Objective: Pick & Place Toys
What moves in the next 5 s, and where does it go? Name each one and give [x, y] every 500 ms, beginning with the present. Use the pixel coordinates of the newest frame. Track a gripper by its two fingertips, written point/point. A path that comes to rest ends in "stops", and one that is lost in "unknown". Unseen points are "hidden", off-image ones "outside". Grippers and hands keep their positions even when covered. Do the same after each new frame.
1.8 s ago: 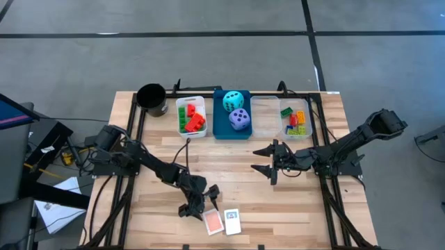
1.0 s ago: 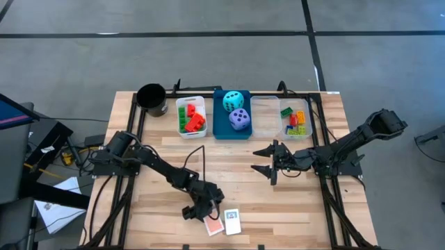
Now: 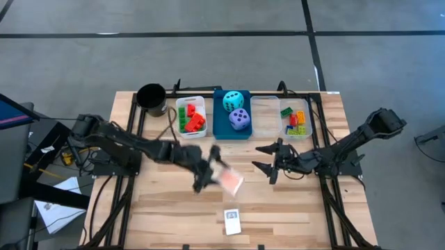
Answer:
red-backed card deck: [230, 181] [235, 158] [238, 163] [239, 163] [237, 168] [236, 173] [236, 175] [247, 169] [269, 144] [279, 117] [270, 109]
robot's left gripper: [230, 171]/[223, 185] [231, 152]/[227, 166] [237, 161]/[232, 174] [237, 159]/[233, 172] [236, 160]/[232, 173] [235, 165]/[230, 178] [233, 166]/[228, 179] [235, 149]/[230, 168] [224, 124]/[222, 143] stops
robot's right gripper: [252, 162]/[255, 149] [259, 173]/[265, 156] [244, 173]/[250, 160] [242, 167]/[250, 157] [244, 163]/[254, 152] [228, 183]/[234, 169] [230, 180]/[232, 174] [239, 172]/[240, 169] [275, 136]/[278, 134] [275, 119]/[278, 118] [267, 107]/[273, 105]

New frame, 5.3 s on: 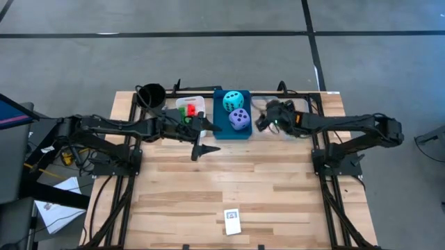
white card deck: [232, 222] [232, 222] [232, 222] [232, 222] [232, 222] [232, 222] [232, 222] [236, 212] [240, 189] [239, 172] [237, 167]
robot's left gripper: [222, 131]/[221, 149] [217, 165]/[207, 183] [223, 189]/[212, 206] [233, 199]/[220, 211] [238, 207]/[225, 218] [238, 213]/[225, 224] [242, 207]/[230, 220] [245, 199]/[234, 213] [242, 171]/[238, 187] [235, 152]/[236, 166] [234, 147]/[236, 162]
robot's right gripper: [261, 111]/[270, 105] [246, 162]/[251, 150] [254, 189]/[256, 175] [253, 188]/[255, 173] stops

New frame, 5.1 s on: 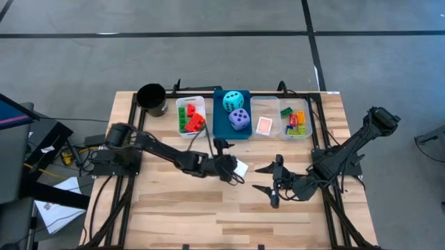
robot's left gripper: [234, 145]/[237, 161] [225, 150]/[225, 168] [205, 140]/[206, 159] [201, 140]/[202, 159] [201, 140]/[202, 159] [201, 140]/[202, 159] [201, 140]/[202, 159] [201, 140]/[202, 159] [203, 140]/[204, 158] [206, 143]/[208, 162] [206, 144]/[208, 162]
robot's right gripper: [252, 185]/[255, 171] [250, 181]/[255, 170] [240, 179]/[247, 170] [239, 173]/[246, 165] [239, 172]/[243, 167] [240, 170]/[240, 170] [242, 175]/[245, 169] [255, 169]/[263, 155] [260, 165]/[263, 152] [243, 172]/[245, 156] [234, 174]/[235, 158]

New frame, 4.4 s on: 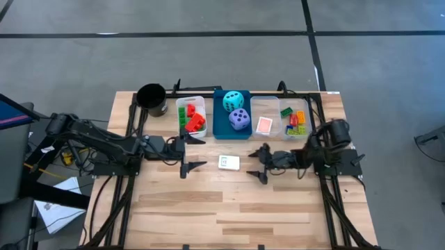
white card deck: [229, 162] [229, 162] [229, 162] [243, 143] [257, 124] [256, 119] stops
robot's left gripper: [206, 143]/[207, 161] [206, 144]/[208, 162] [206, 144]/[208, 162] [206, 144]/[208, 162] [206, 144]/[208, 161] [206, 145]/[208, 161] [206, 145]/[208, 161] [204, 148]/[204, 165] [185, 164]/[182, 183] [177, 161]/[172, 179] [177, 161]/[173, 179]
robot's right gripper: [247, 170]/[249, 155] [235, 174]/[236, 158] [232, 170]/[233, 159] [232, 164]/[234, 154] [261, 119]/[270, 115] [255, 121]/[268, 116] [250, 131]/[262, 122] [254, 180]/[256, 162] [280, 189]/[276, 169] [280, 179]/[275, 162] [276, 172]/[272, 156]

